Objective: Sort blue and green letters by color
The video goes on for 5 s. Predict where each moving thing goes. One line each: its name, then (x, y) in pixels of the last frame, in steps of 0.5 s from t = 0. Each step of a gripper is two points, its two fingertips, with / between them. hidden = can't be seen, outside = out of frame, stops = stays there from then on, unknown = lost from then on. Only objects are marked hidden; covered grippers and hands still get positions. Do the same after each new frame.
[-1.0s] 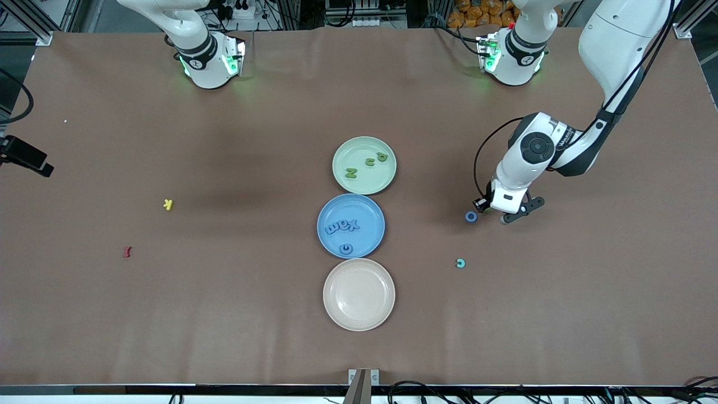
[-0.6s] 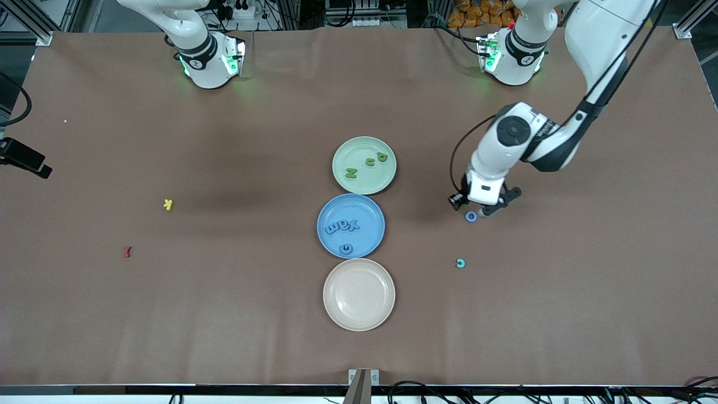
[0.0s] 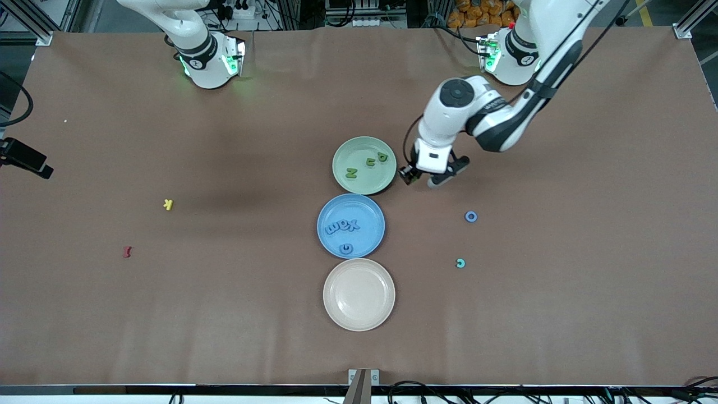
robot's left gripper: (407, 183)/(415, 178) (367, 159)/(376, 154) (356, 166)/(370, 156) (371, 187)/(391, 170) (449, 219)/(473, 202) (475, 224)/(501, 209) (493, 211)/(522, 201) (516, 188)/(547, 179) (541, 191)/(575, 180) (559, 173)/(598, 167) (582, 151)/(625, 148)
robot's right gripper: (4, 166)/(49, 174) (7, 168)/(52, 175) (13, 169)/(59, 176) (17, 170)/(63, 177) (20, 171)/(66, 177) (25, 173)/(70, 179) (25, 175)/(70, 181) (26, 176)/(71, 181) (26, 176)/(72, 182) (33, 177)/(79, 182) (34, 177)/(80, 182)

